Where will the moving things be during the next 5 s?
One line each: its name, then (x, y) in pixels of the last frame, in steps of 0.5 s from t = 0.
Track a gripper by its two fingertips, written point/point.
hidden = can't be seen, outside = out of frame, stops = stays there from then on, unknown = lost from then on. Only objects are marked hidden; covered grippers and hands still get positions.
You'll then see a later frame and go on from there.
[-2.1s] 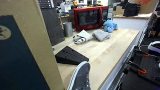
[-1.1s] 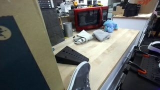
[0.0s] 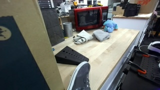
grey towel: (102, 35) (102, 35) (102, 35) (102, 35) (102, 35) (102, 35) (105, 35) (113, 37) stops
gripper: (123, 9)/(121, 7) (118, 17)/(117, 16) (111, 25)/(109, 26) (106, 31)/(103, 34) (102, 33)/(98, 37) (100, 36)/(99, 38) (105, 37)/(105, 38) (115, 38)/(115, 39) (112, 31)/(111, 33) (116, 26)/(114, 29) (116, 31)/(115, 33)

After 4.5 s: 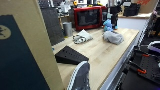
grey towel: (114, 38) (114, 38) (114, 38) (114, 38) (114, 38) (114, 38) (114, 38) (113, 38) (111, 41) (109, 44) (108, 45)
gripper: (116, 26)/(114, 29) (116, 30)/(115, 33) (114, 32)/(112, 35) (114, 33)/(112, 36) (116, 35)/(115, 37) (118, 35)/(117, 36) (117, 32)/(117, 32) (118, 32)/(118, 32) (112, 28)/(112, 28) (108, 29)/(109, 29) (106, 22)/(106, 21)

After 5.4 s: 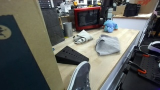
grey towel: (108, 45) (108, 45) (108, 45) (108, 45) (108, 45) (107, 45) (106, 43) (105, 40) stops
gripper: (102, 25)/(101, 24) (102, 29)/(100, 31) (110, 28)/(107, 31) (113, 35)/(111, 37) (113, 38)/(113, 39) (111, 37)/(111, 37) (107, 33)/(107, 33) (103, 31)/(103, 31) (102, 27)/(100, 28) (104, 24)/(101, 25) (108, 27)/(102, 29)

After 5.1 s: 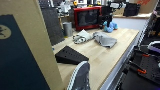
grey towel: (105, 40) (105, 40) (105, 40) (105, 40) (105, 40) (106, 41) (107, 42) (108, 45) (108, 47) (108, 48) (108, 48)
gripper: (108, 28)/(102, 30) (108, 31)/(100, 33) (106, 34)/(97, 35) (103, 38)/(96, 38) (99, 37)/(97, 37) (99, 39)/(98, 39) (99, 41)/(99, 41) (100, 40)/(100, 40) (106, 39)/(106, 40) (106, 26)/(106, 27) (103, 28)/(99, 29)

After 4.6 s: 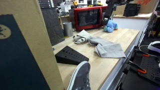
grey towel: (108, 48) (108, 48) (108, 48) (108, 48) (108, 48) (108, 48) (108, 48) (108, 48) (108, 48) (107, 47) (106, 44)
gripper: (105, 25)/(104, 25) (102, 30)/(97, 31) (102, 36)/(95, 38) (106, 40)/(98, 42) (108, 41)/(99, 43) (106, 44)/(100, 46) (100, 45)/(99, 46) (100, 45)/(95, 47) (99, 47)/(96, 48) (99, 45)/(99, 45) (101, 33)/(101, 33)

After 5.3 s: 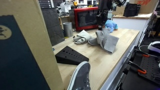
grey towel: (105, 41) (105, 46) (105, 49) (105, 49) (105, 49) (105, 49) (104, 50) (100, 50) (95, 49) stops
gripper: (100, 31)/(100, 31) (102, 35)/(102, 35) (102, 30)/(102, 30) (102, 31)/(100, 31) (98, 38)/(95, 40) (94, 41)/(89, 44) (91, 43)/(90, 44) (83, 41)/(83, 41) (77, 39)/(76, 40) (79, 35)/(74, 37) (89, 31)/(82, 32)

